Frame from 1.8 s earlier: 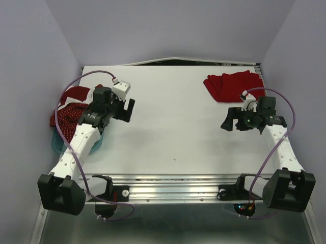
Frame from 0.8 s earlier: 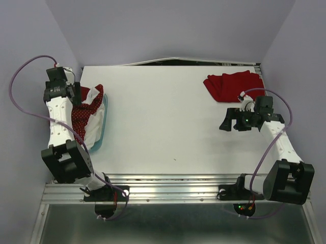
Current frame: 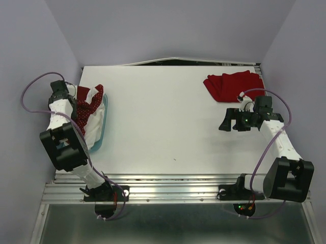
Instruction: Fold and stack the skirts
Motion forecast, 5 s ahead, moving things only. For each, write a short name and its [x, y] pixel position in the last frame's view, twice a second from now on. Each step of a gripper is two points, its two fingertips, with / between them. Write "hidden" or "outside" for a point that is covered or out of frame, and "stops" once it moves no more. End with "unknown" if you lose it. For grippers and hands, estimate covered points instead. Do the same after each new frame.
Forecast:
red polka-dot skirt: [78, 107] [63, 81] [73, 85] [158, 96] [163, 135] [169, 138] [170, 130] [166, 124] stops
robot's left gripper: [69, 118]/[69, 118] [39, 77]/[39, 77] [53, 60]/[53, 60] [144, 75]/[144, 75] [148, 131]/[148, 131] [162, 125]/[162, 125] [168, 123]/[168, 123] [149, 118]/[152, 116] [128, 84]/[139, 96] [160, 138]/[156, 154] [157, 146]/[156, 148]
robot's right gripper: [219, 128]/[232, 128] [219, 128]/[231, 128] [218, 127]/[231, 127] [217, 119]/[229, 120] [218, 123]/[229, 122] [215, 125]/[224, 124] [216, 123]/[224, 122] [201, 134]/[208, 128] [188, 133]/[195, 125] [187, 131]/[192, 128] [189, 129]/[191, 128]

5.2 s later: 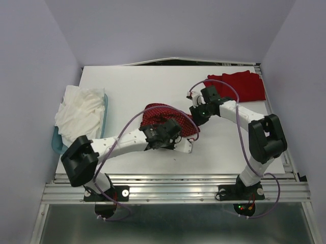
red polka-dot skirt: [165, 124] [173, 134] [168, 136] [163, 134] [163, 134] [166, 128] [168, 131] [167, 130] [167, 130] [165, 131] [167, 132]
robot's left gripper: [166, 139]/[166, 139] [149, 119]/[149, 119] [145, 124]/[145, 124] [141, 122]/[141, 122] [141, 122]/[141, 122] [138, 116]/[138, 116] [137, 125]/[141, 129] [135, 116]/[141, 123] [135, 112]/[141, 118] [134, 115]/[141, 120] [140, 122]/[145, 126]
robot's right gripper: [193, 125]/[193, 125] [208, 121]/[210, 120] [190, 134]/[195, 129] [177, 149]/[181, 142] [178, 144]/[179, 143] [194, 121]/[194, 121] [194, 126]/[199, 119] [190, 146]/[196, 138] [182, 147]/[189, 142] [188, 135]/[189, 135] [194, 133]/[194, 132]

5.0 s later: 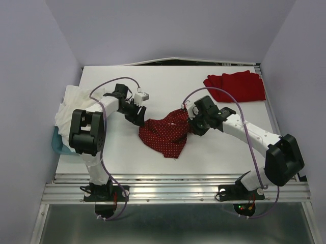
red polka-dot skirt: [167, 132] [167, 133] [167, 126] [169, 115] [171, 80] [168, 76] [153, 102] [145, 117] stops
robot's left gripper: [140, 122]/[145, 126] [150, 121]/[150, 121] [139, 103]/[139, 103] [136, 106]/[136, 106] [137, 48]/[137, 48] [132, 52]/[132, 52] [133, 130]/[135, 136] [129, 123]/[134, 132] [126, 113]/[132, 118] [122, 112]/[129, 116] [117, 113]/[125, 116]
robot's right gripper: [194, 133]/[194, 132] [196, 134]/[196, 134] [207, 134]/[207, 134] [212, 114]/[212, 114] [215, 49]/[215, 49] [221, 39]/[222, 39] [213, 149]/[213, 139] [193, 135]/[197, 125] [181, 138]/[186, 131] [204, 131]/[209, 126] [167, 132]/[172, 127]

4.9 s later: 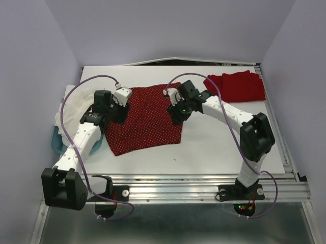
red polka-dot skirt: [145, 117] [146, 118] [157, 123] [166, 129] [170, 132] [170, 133] [170, 140] [169, 144] [167, 146] stops
robot's left gripper: [119, 113]/[127, 117] [115, 113]/[122, 116] [137, 143]/[138, 144] [153, 149]/[153, 149] [184, 150]/[184, 154] [159, 146]/[159, 147] [173, 165]/[173, 165] [179, 122]/[180, 128] [145, 94]/[149, 99] [143, 95]/[146, 101] [160, 101]/[161, 103]
robot's right gripper: [173, 124]/[178, 119] [174, 136]/[178, 131] [188, 128]/[192, 121] [210, 115]/[218, 111] [212, 133]/[220, 131] [210, 132]/[212, 131] [208, 122]/[208, 122] [200, 125]/[200, 125] [187, 128]/[187, 128] [189, 144]/[189, 144] [190, 143]/[190, 143]

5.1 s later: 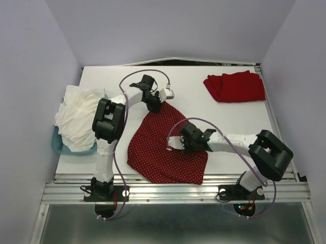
red polka-dot skirt: [166, 148] [172, 159] [172, 159] [172, 158] [172, 158] [172, 158] [165, 113] [158, 61] [164, 86] [165, 82] [168, 102]
robot's left gripper: [159, 112]/[159, 112] [145, 141]/[145, 141] [144, 121]/[145, 123] [139, 125]/[140, 128] [138, 128]/[139, 132] [139, 131]/[139, 131] [129, 66]/[129, 66] [114, 40]/[114, 40] [114, 47]/[114, 47] [115, 51]/[115, 51] [111, 76]/[111, 76]
robot's right gripper: [193, 143]/[193, 143] [205, 145]/[205, 145] [201, 143]/[201, 143] [201, 143]/[201, 143] [201, 143]/[201, 143] [205, 139]/[205, 139] [213, 92]/[213, 92] [219, 59]/[219, 59] [221, 58]/[221, 58] [222, 58]/[222, 58] [231, 78]/[231, 78]

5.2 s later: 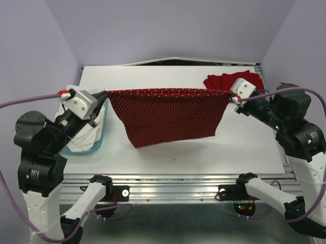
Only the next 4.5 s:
red polka-dot skirt: [169, 114] [168, 147] [170, 157] [168, 146] [167, 139] stops
robot's left gripper: [108, 90]/[108, 90] [125, 109]/[125, 109] [130, 109]/[130, 109] [135, 94]/[135, 94] [131, 81]/[137, 84] [137, 83]/[141, 87] [138, 93]/[142, 96] [137, 95]/[141, 98] [135, 93]/[138, 96] [138, 95]/[138, 95]
robot's right gripper: [233, 90]/[233, 90] [219, 119]/[219, 119] [210, 121]/[210, 121] [205, 111]/[205, 111] [200, 104]/[209, 93] [198, 108]/[203, 100] [202, 108]/[206, 101] [201, 112]/[203, 107] stops

